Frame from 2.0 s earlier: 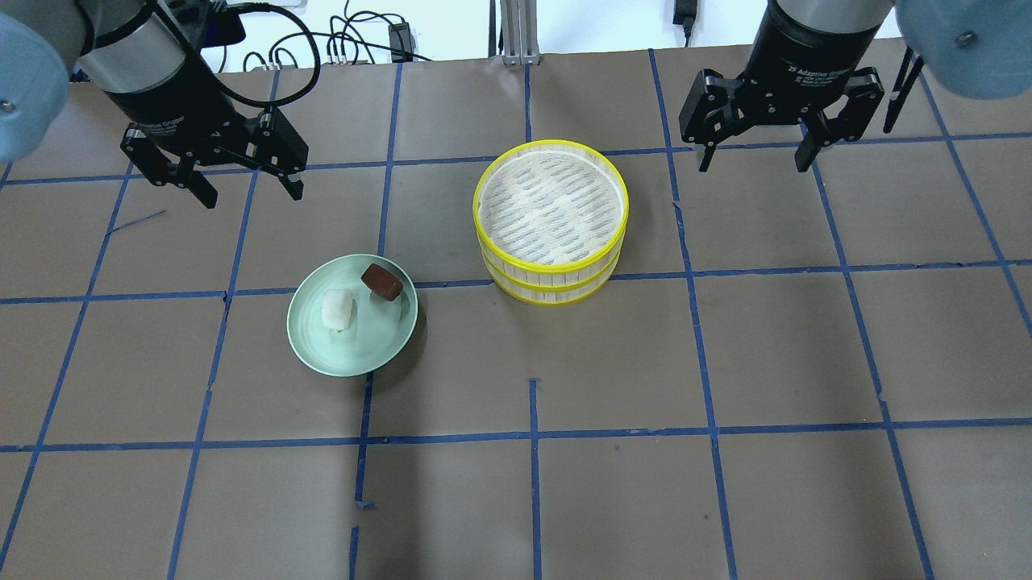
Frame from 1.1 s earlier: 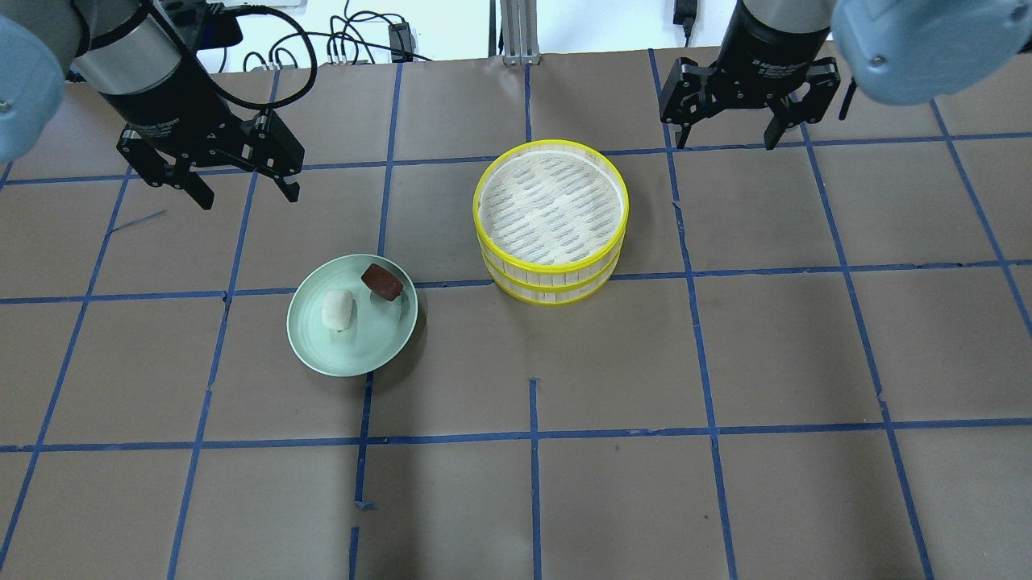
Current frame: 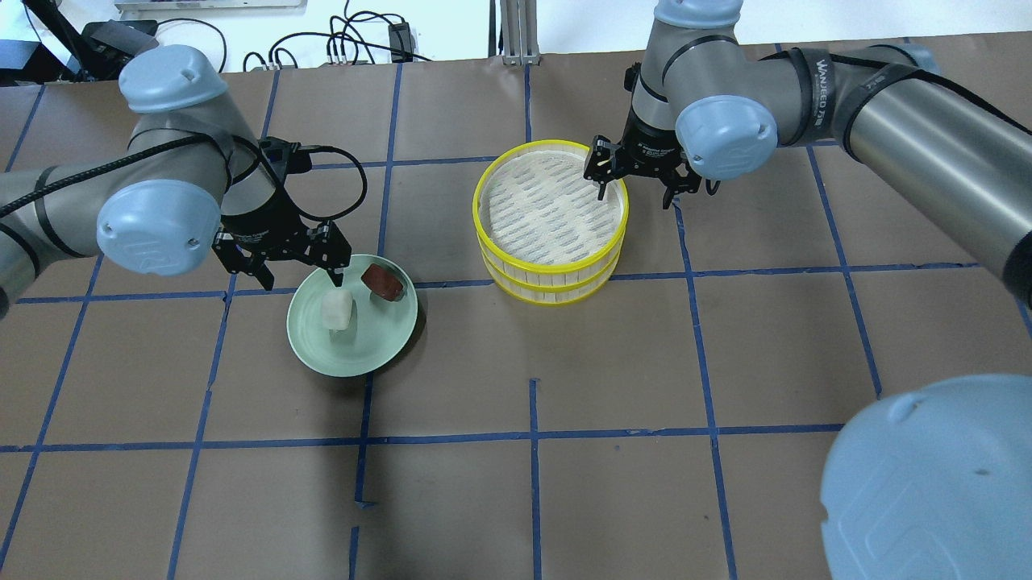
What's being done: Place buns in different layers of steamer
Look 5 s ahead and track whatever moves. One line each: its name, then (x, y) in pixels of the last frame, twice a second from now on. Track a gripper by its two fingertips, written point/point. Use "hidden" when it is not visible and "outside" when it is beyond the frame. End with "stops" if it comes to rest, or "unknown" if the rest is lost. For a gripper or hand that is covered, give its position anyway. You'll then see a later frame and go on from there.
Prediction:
white bun: (337, 309) (337, 309) (337, 309) (331, 281) (325, 252) (335, 225) (447, 213) (513, 217) (526, 219) (509, 214) (516, 226)
yellow-rimmed steamer layer: (550, 214) (552, 214) (564, 213) (616, 201) (667, 189) (724, 181) (816, 193) stops
robot's left gripper: (276, 285)/(339, 281) (297, 295)/(355, 291) (310, 307)/(363, 304) (330, 302)/(346, 301) (318, 254)/(324, 253) (332, 218)/(337, 218) (446, 205)/(451, 203) (522, 210)/(526, 209) (522, 214)/(549, 202) (500, 210)/(555, 191) (518, 218)/(570, 190)
robot's right gripper: (604, 193)/(663, 202) (603, 202)/(655, 209) (633, 207)/(644, 208) (640, 207)/(646, 208) (675, 192)/(681, 192) (817, 176)/(825, 176) (896, 180)/(904, 180) stops

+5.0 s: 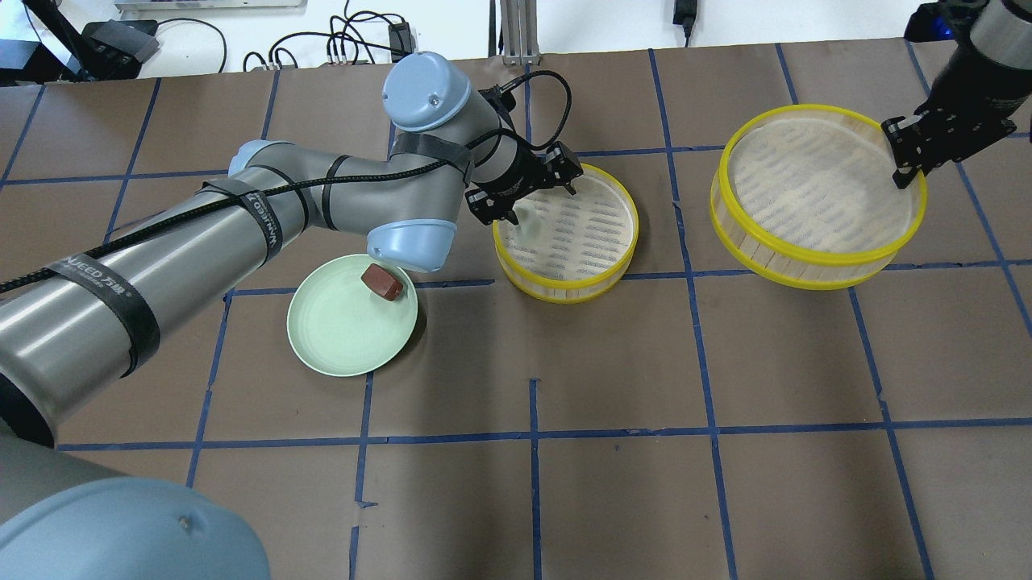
white bun: (516, 226) (542, 221) (568, 216) hidden hidden hidden hidden hidden hidden hidden hidden
yellow-rimmed steamer layer: (819, 197) (780, 191) (740, 185) (661, 188) (566, 193) (567, 203) stops
robot's left gripper: (518, 218)/(570, 190) (528, 217)/(581, 192) (398, 171)/(453, 169) (278, 183)/(342, 182) (232, 184)/(305, 184) (244, 193)/(316, 192) (243, 195)/(315, 195) (247, 204)/(317, 205) (263, 222)/(330, 223) (285, 242)/(347, 242) (321, 254)/(380, 247)
robot's right gripper: (898, 182)/(905, 182) (897, 182)/(904, 181) (843, 178)/(850, 178) (710, 181)/(717, 182) (641, 197)/(647, 198) (639, 210)/(645, 211) stops

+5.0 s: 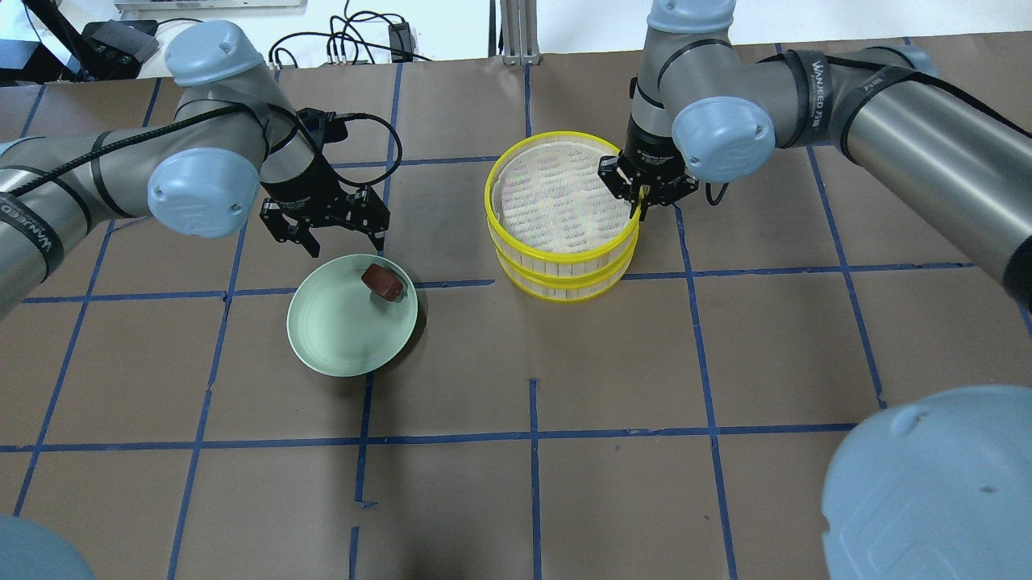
brown bun: (382, 282) (382, 282) (382, 282) (379, 279) (365, 259) (339, 233) (346, 213) (457, 193) (558, 185) (552, 191) (552, 201)
robot's left gripper: (321, 254)/(380, 247) (343, 273)/(397, 265) (355, 287)/(408, 277) (369, 287)/(396, 282) (367, 260)/(373, 260) (330, 224)/(336, 224) (315, 215)/(322, 214) (437, 185)/(443, 183) (552, 184)/(560, 180) (546, 187)/(582, 172) (494, 166)/(552, 145)
robot's right gripper: (634, 213)/(640, 214) (636, 216)/(642, 217) (637, 217)/(643, 217) (637, 217)/(643, 218) (633, 213)/(645, 215) (629, 199)/(665, 205) (686, 142)/(760, 152) (712, 145)/(803, 150) (712, 161)/(802, 166) stops

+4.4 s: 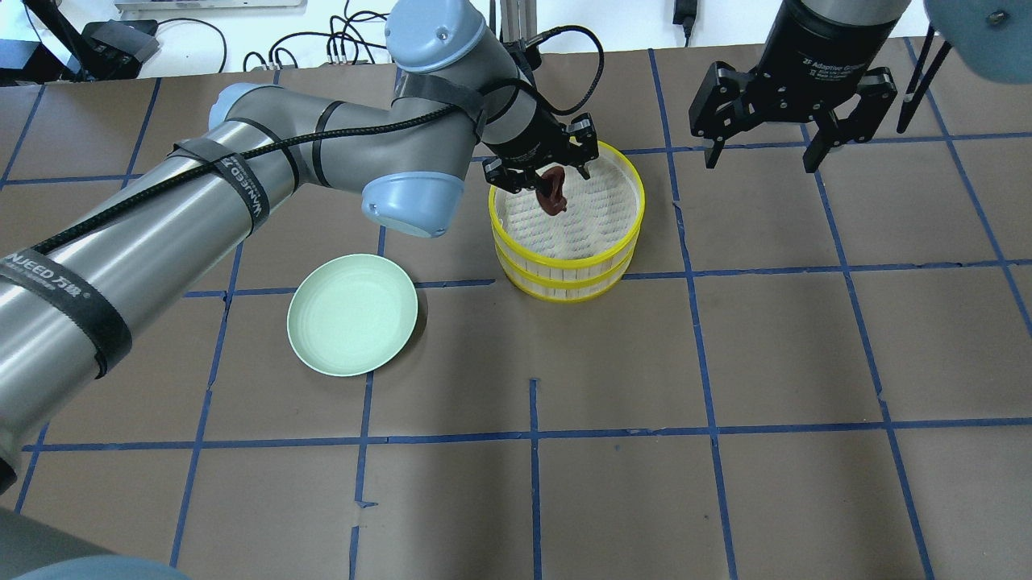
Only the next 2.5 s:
brown bun: (552, 190) (552, 200) (552, 209) stops
robot's left gripper: (550, 188)/(582, 174) (505, 171)/(564, 148) (372, 157)/(431, 143) (232, 192)/(304, 180) (218, 214)/(292, 203) (227, 218)/(304, 211)
robot's right gripper: (712, 162)/(802, 167) (712, 162)/(802, 166) (708, 157)/(798, 162) (708, 153)/(797, 155) (709, 144)/(798, 143) (708, 144)/(797, 143)

